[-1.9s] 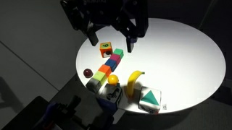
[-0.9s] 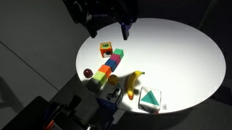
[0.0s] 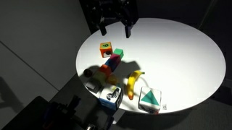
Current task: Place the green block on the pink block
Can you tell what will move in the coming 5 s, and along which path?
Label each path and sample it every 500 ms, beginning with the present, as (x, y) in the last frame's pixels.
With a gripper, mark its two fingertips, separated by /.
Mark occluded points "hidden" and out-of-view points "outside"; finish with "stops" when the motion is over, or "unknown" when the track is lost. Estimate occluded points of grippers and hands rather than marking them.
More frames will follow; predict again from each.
gripper: (128, 37)/(106, 35) (123, 39)/(104, 37) (123, 40)/(104, 37) (123, 40)/(103, 38) (122, 39)/(103, 37) (122, 40)/(106, 39) (123, 45)/(109, 43) (124, 49)/(111, 47) (124, 51)/(111, 49) stops

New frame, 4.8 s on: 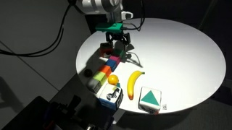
green block: (118, 54) (118, 54) (118, 54) (118, 54) (118, 54) (119, 53) (119, 51) (118, 48) (118, 46) (116, 48) (115, 51)
gripper: (125, 50)/(113, 48) (124, 50)/(113, 48) (124, 51)/(113, 49) (125, 52)/(113, 51) (124, 54)/(115, 52) (122, 53)/(116, 52) (122, 50)/(115, 50) (122, 46)/(115, 45) (122, 44)/(115, 43) (120, 47)/(113, 46) (118, 50)/(111, 49)

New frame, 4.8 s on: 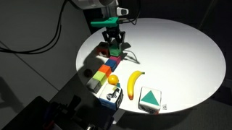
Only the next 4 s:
gripper: (119, 49)/(112, 48) (118, 51)/(111, 50) (119, 51)/(109, 50) (118, 51)/(106, 49) (117, 46)/(104, 45) (116, 42)/(102, 42) (109, 44)/(95, 43) (101, 44)/(86, 43) (103, 40)/(87, 40)

